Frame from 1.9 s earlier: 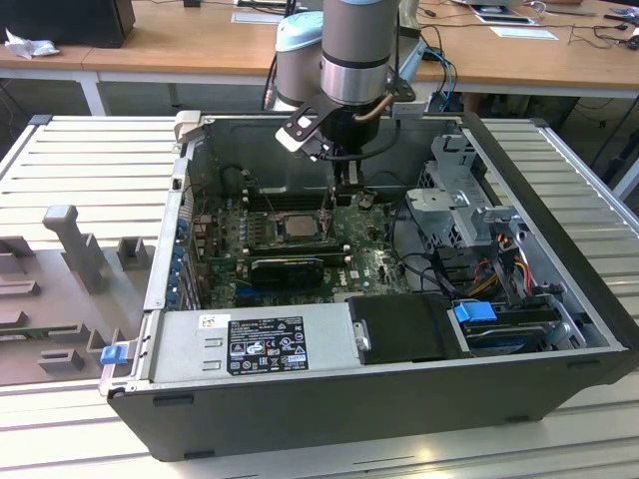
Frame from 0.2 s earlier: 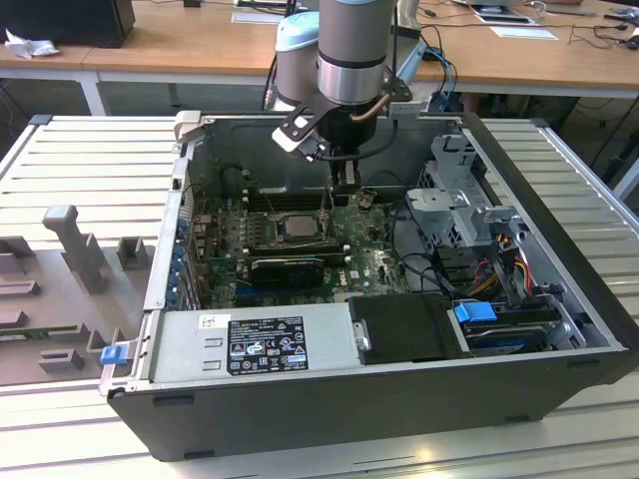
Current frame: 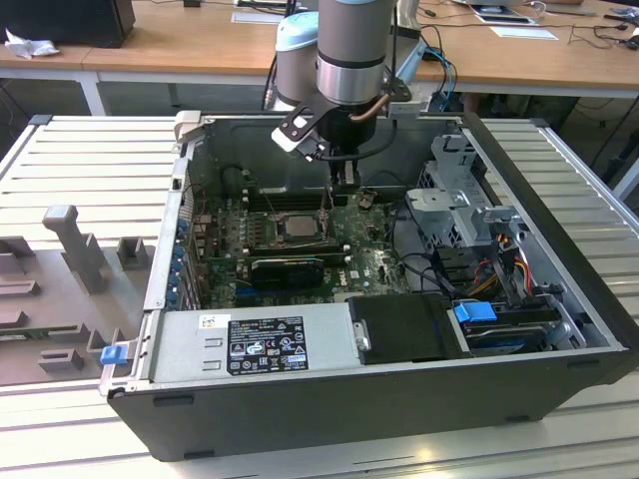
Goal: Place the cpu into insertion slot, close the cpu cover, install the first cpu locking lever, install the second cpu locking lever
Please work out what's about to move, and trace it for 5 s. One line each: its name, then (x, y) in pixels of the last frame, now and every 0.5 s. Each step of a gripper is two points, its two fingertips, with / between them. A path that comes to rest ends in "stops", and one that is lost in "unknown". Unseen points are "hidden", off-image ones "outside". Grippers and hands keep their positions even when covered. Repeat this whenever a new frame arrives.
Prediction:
metal CPU cover: (324, 208) (324, 208) (323, 208) (323, 208) (317, 212) (312, 216) (307, 220) (302, 224) stops

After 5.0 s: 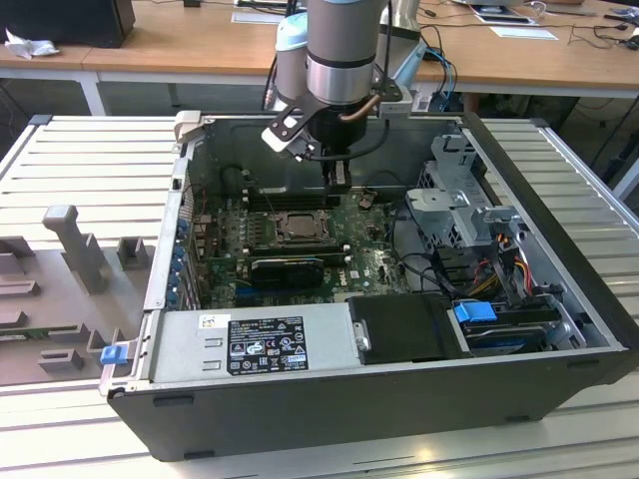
gripper: (331, 205)/(331, 205) (330, 205)/(330, 205) (327, 207)/(327, 207) (321, 212)/(321, 212) (309, 214)/(309, 214) (301, 214)/(301, 214) stops

